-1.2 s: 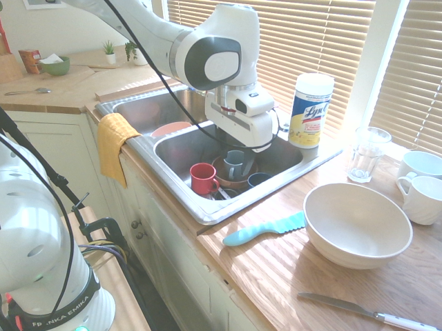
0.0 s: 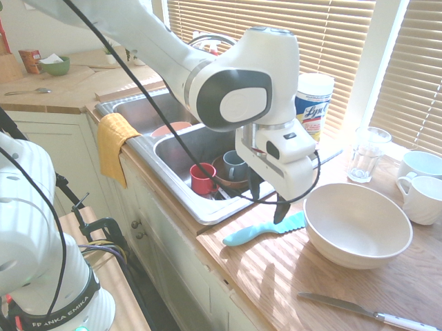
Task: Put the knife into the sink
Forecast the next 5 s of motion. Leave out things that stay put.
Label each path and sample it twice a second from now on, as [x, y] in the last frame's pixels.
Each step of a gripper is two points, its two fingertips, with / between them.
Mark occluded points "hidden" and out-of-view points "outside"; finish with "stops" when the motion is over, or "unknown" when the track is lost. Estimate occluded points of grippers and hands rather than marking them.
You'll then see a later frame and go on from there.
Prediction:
light blue plastic knife: [267, 228] [267, 228] [267, 228] [267, 228] [267, 228] [267, 229] [267, 230] [268, 229] [268, 226] [271, 183] [272, 155]
gripper: [279, 217]/[259, 195] [273, 235]/[253, 210] [270, 238]/[251, 212] [273, 244]/[253, 217] [275, 249]/[254, 222] [278, 243]/[257, 218] [279, 241]/[262, 220] [275, 235]/[268, 225] [272, 229]/[269, 224] [271, 188]/[267, 184] [282, 164]/[278, 160]

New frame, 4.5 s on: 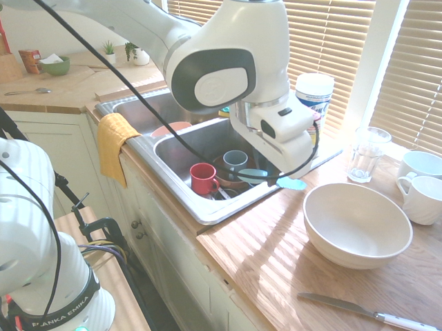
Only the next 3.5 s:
light blue plastic knife: [271, 180] [272, 154] [266, 143] [249, 156] [233, 168] [227, 179] [228, 187] hidden
gripper: [271, 186]/[267, 182] [283, 163]/[279, 159] [253, 125]/[249, 122] [230, 138]/[227, 136] [226, 167]/[223, 165] [228, 180]/[225, 178] [225, 190]/[223, 188] [227, 196]/[223, 193]

